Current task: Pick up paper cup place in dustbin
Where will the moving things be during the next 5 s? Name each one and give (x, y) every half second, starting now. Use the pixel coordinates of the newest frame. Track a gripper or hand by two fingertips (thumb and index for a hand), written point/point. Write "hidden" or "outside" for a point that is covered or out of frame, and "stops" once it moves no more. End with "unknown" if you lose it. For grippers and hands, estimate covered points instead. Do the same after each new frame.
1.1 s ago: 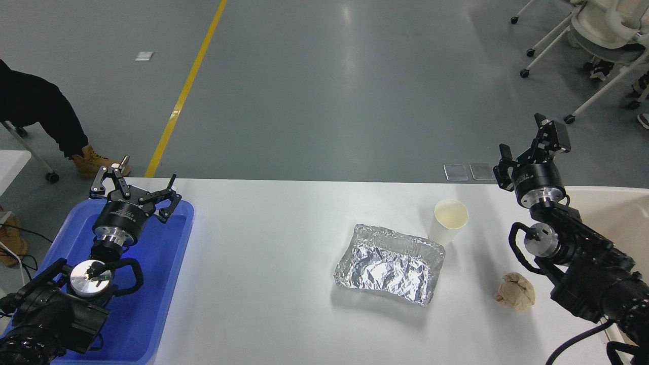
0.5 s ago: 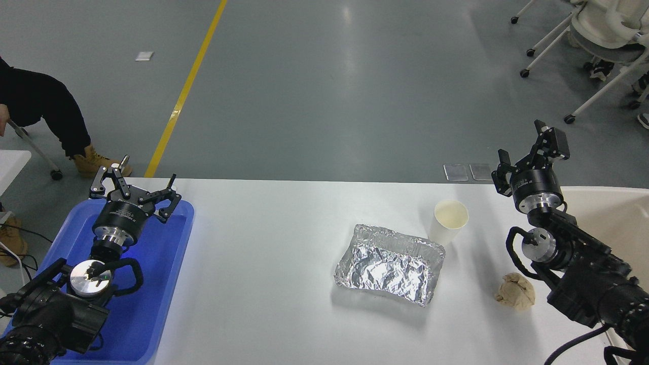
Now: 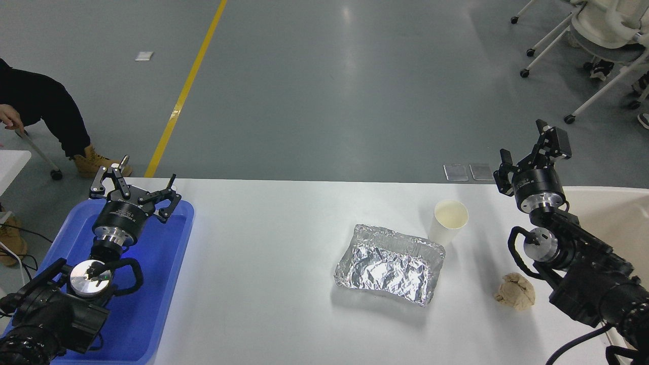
person's hand: (18, 122)/(24, 133) (17, 122)/(22, 133) (15, 123)/(19, 134) (12, 126)/(8, 138) (13, 125)/(8, 136) (10, 123)/(5, 134) (4, 121)/(1, 130) outside (46, 54)/(51, 60) (79, 18)/(84, 25) (67, 36)/(74, 42)
robot's right gripper: (536, 122)/(503, 150) (550, 111)/(519, 141) (547, 91)/(540, 128) (543, 90)/(574, 116) (495, 119)/(538, 131) (465, 161)/(509, 169) (456, 194)/(498, 200) (457, 208)/(496, 213) (453, 219)/(486, 223) (466, 227)/(466, 227) (465, 218)/(465, 218)

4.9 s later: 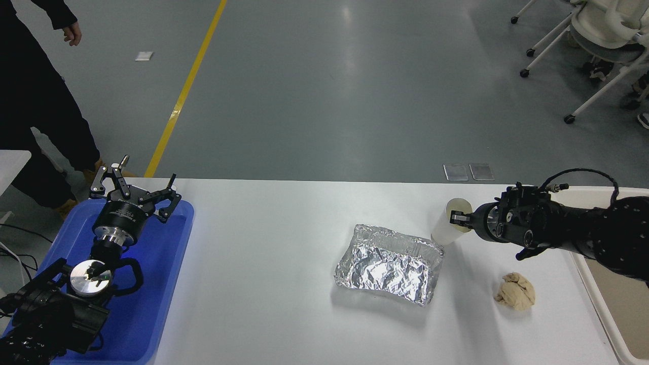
white paper cup: (452, 221) (463, 188) (497, 119) (540, 85) (573, 94) hidden (637, 251) (628, 275) hidden hidden hidden
person's hand: (66, 40)/(73, 46) (72, 27)/(78, 33) (71, 35)/(78, 41) (67, 39)/(73, 45) (65, 35)/(71, 41) (59, 32)/(65, 39) (57, 35)/(63, 41) (66, 39)/(72, 45) (66, 43)/(72, 49) (65, 42)/(71, 49) (59, 46)/(65, 53)
robot's right gripper: (465, 222)/(465, 222) (473, 194)/(473, 194) (514, 119)/(514, 119) (554, 86)/(554, 86) outside outside outside (637, 262)/outside (638, 235)/outside (545, 147)/(582, 167) (497, 145)/(539, 158)

